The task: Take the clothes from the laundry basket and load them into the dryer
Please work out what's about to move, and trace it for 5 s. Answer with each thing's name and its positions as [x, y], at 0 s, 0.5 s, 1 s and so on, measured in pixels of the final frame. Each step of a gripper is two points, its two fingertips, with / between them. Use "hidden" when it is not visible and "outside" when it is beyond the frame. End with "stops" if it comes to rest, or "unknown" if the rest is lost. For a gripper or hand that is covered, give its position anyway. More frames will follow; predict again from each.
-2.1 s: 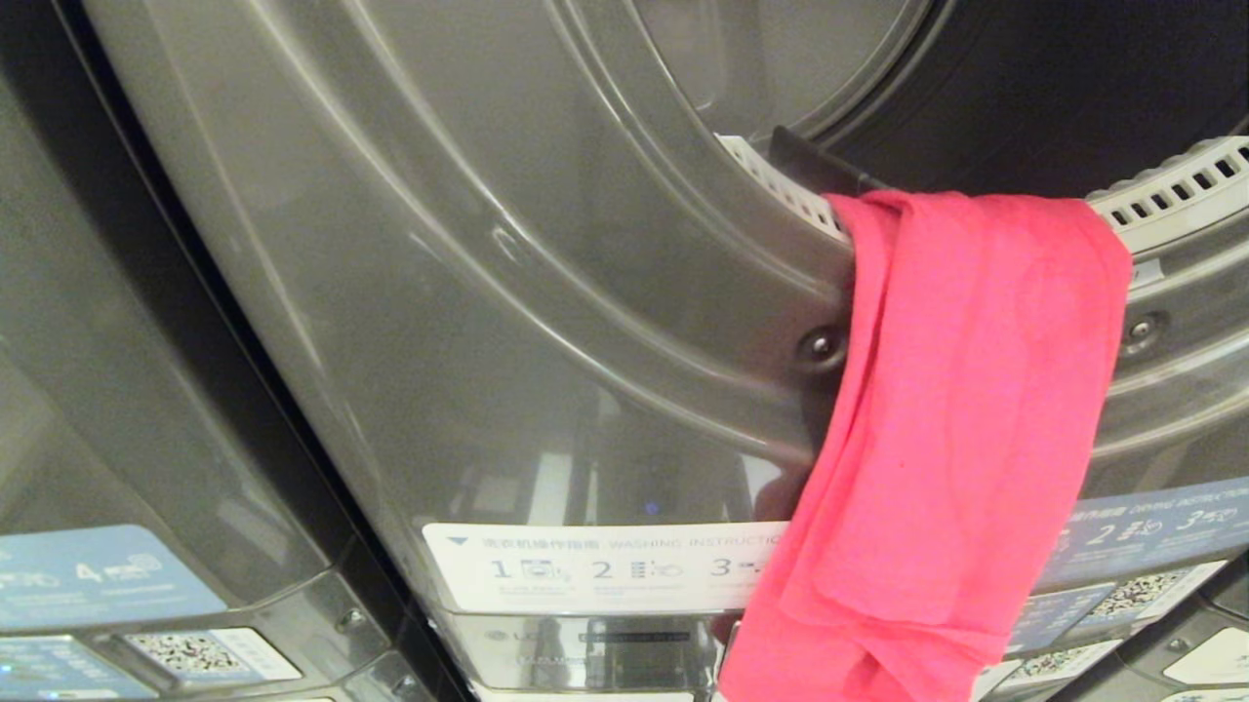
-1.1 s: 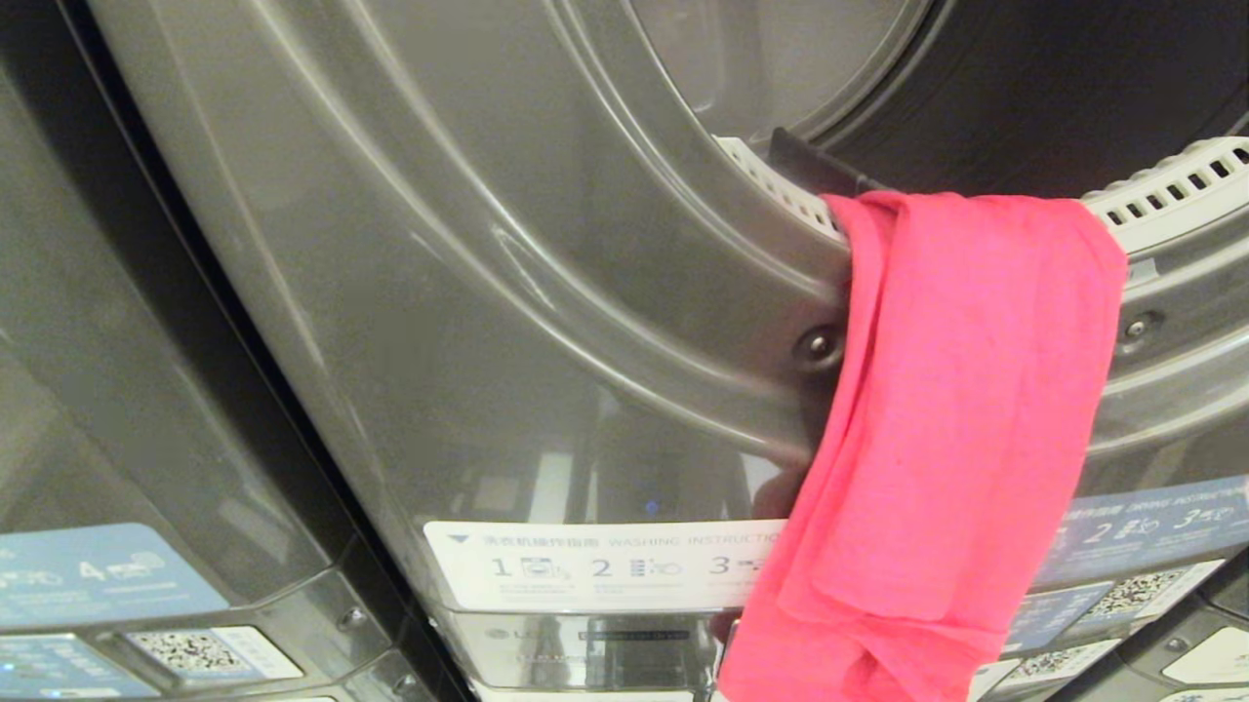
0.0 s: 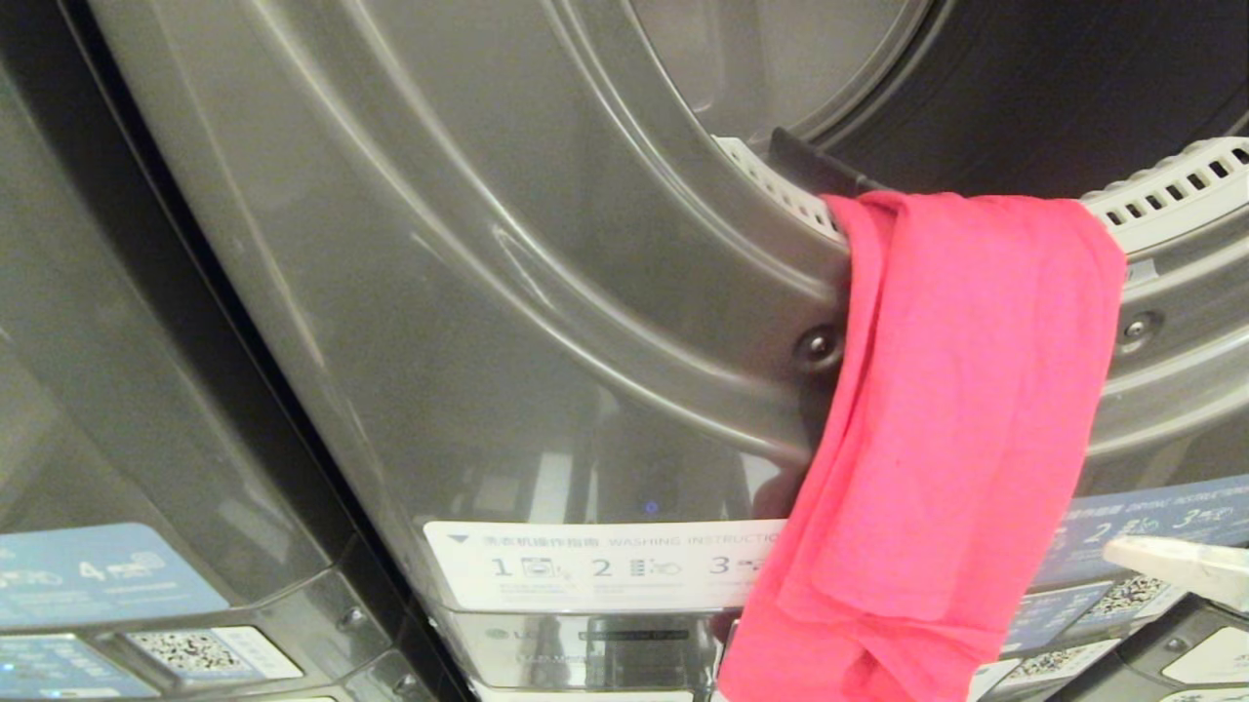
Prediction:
pink garment: [944, 441] [944, 441] [935, 441] [932, 441] [946, 440] [979, 416] [1058, 281] [948, 94] [896, 115] [877, 140] [875, 152]
right gripper: [1105, 550]/[1097, 700] [1021, 554]/[964, 681] [1001, 558]/[909, 657] [987, 565]/[894, 657] [962, 611]/[925, 634] [996, 539]/[984, 549] [1099, 218]/[1089, 230] outside outside [827, 16]/[818, 25] outside

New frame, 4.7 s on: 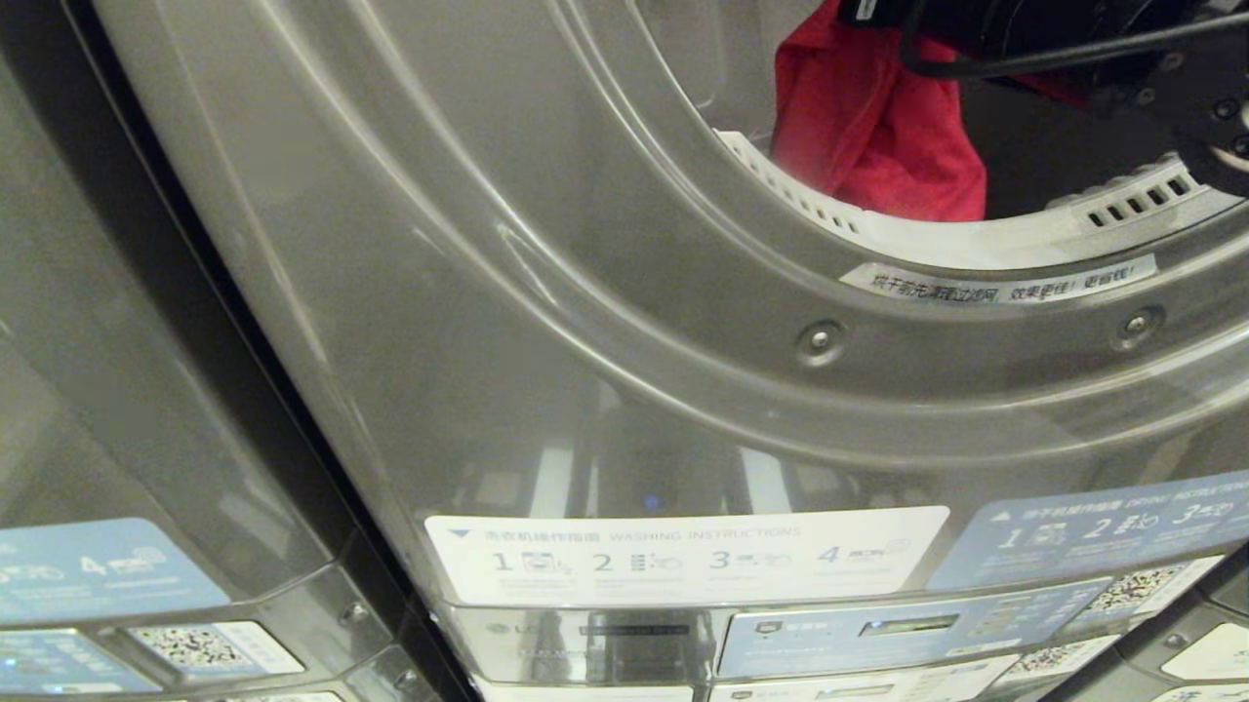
pink garment: [876, 144] [874, 159] [872, 180] [871, 201] stops

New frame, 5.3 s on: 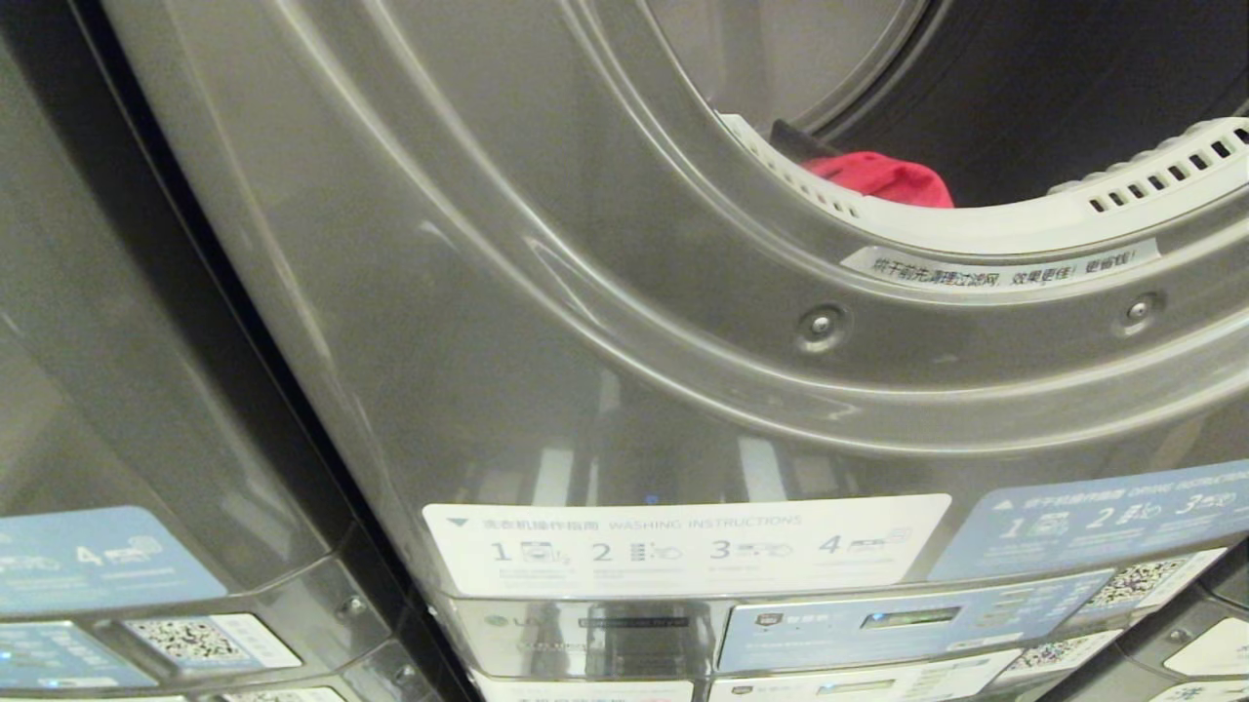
pink garment: [876, 189] [885, 175] [893, 161] [884, 144] [853, 125] [812, 120] [720, 123] [616, 125] [507, 124] [437, 123] hidden
round dryer door: hidden hidden hidden hidden hidden hidden [1235, 78] [1198, 100] [1129, 135] [1046, 162] [981, 175]

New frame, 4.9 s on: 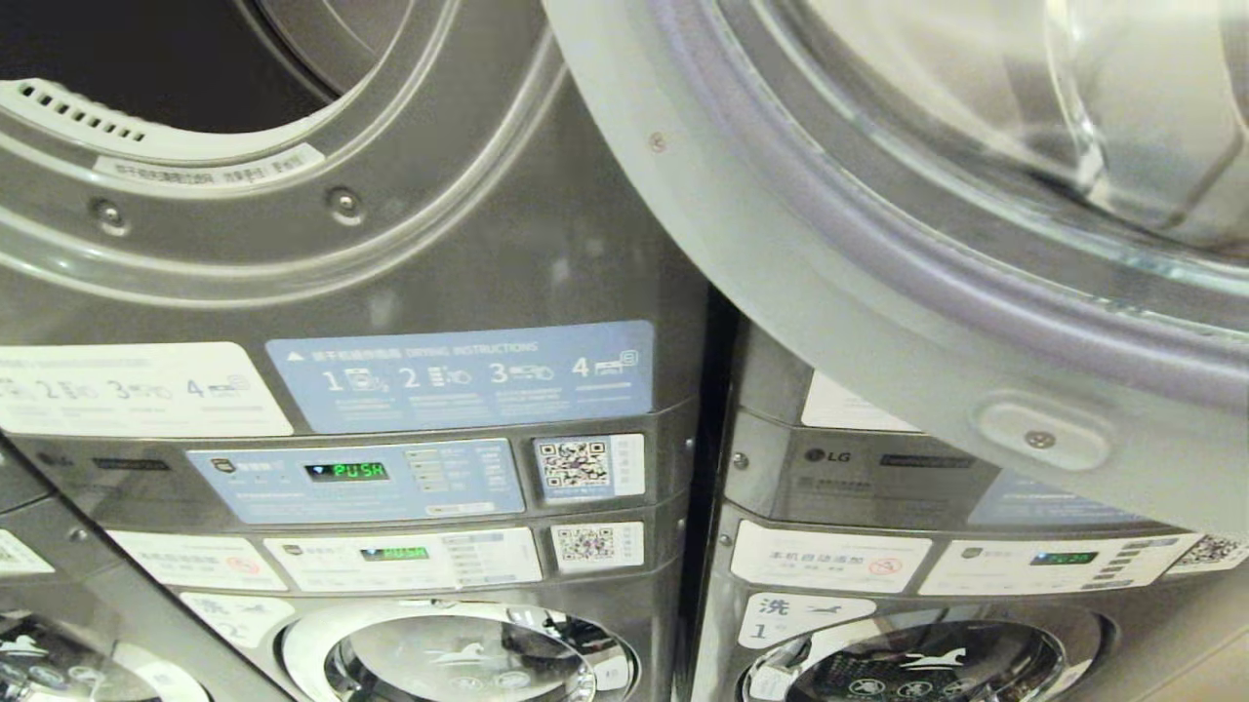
round dryer door: [986, 175] [967, 175] [949, 167] [935, 157] [924, 150] [921, 148] [921, 148] [921, 148] [928, 155] [935, 162] [908, 205]

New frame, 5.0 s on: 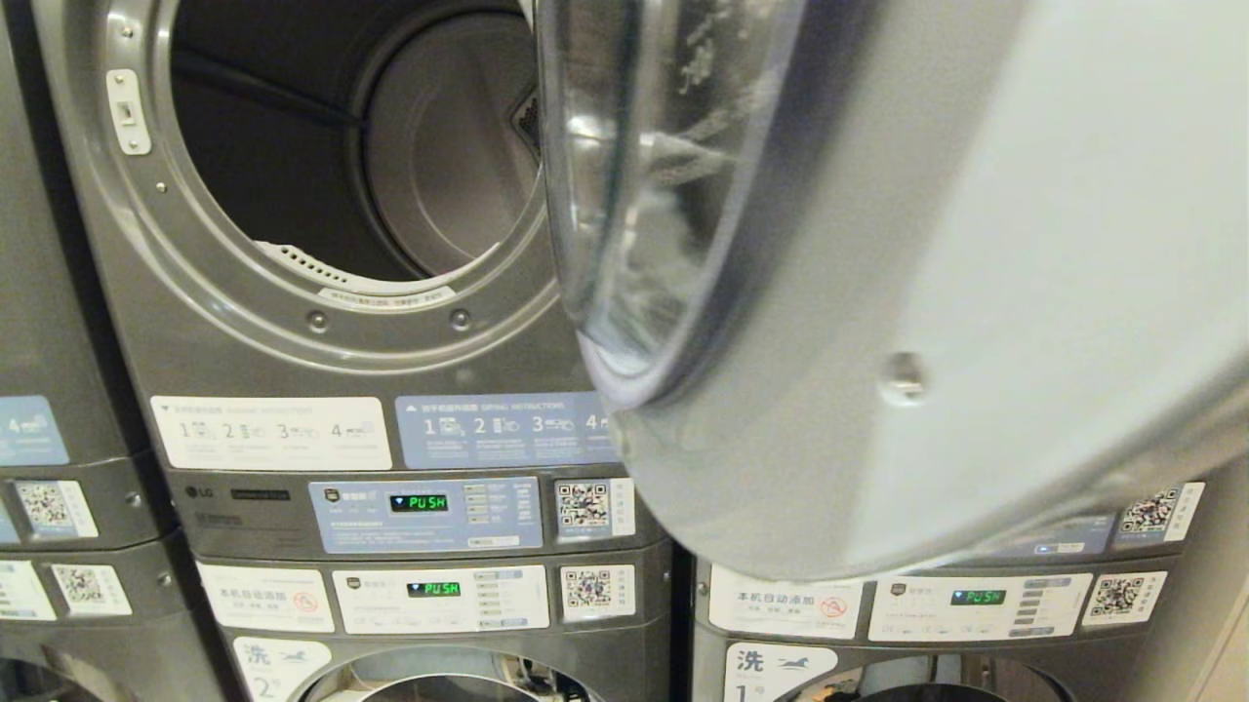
round dryer door: [908, 205] [606, 193] [304, 181] [254, 175] [254, 175] [256, 175] [256, 175] [256, 175] [256, 175] [258, 170] [262, 157]

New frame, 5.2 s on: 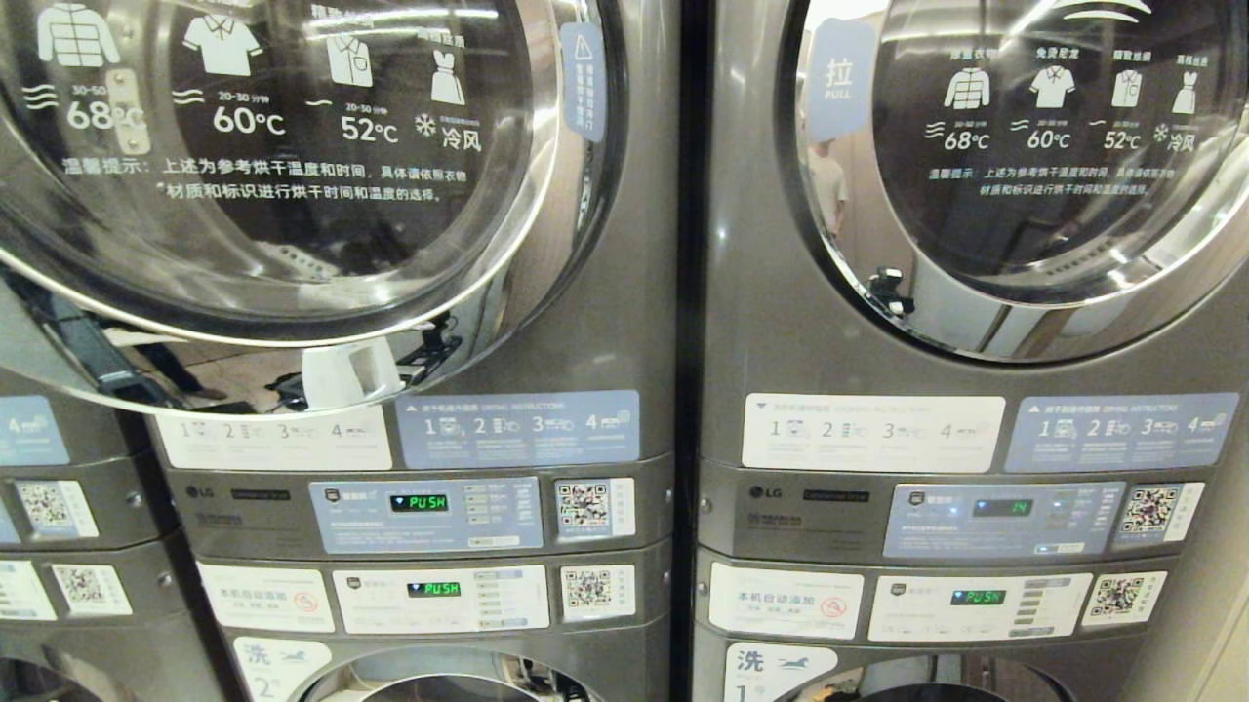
round dryer door: [263, 152] [279, 146] [307, 140] [329, 136] [345, 136] [354, 137] [359, 140] [346, 136] [334, 131] [345, 135] [349, 136]
left gripper: outside outside outside [19, 41]/[31, 47] [70, 65]/[84, 71] [85, 73]/[98, 77] [94, 80]/[107, 84] [70, 59]/[84, 63] [47, 39]/[60, 43] outside outside

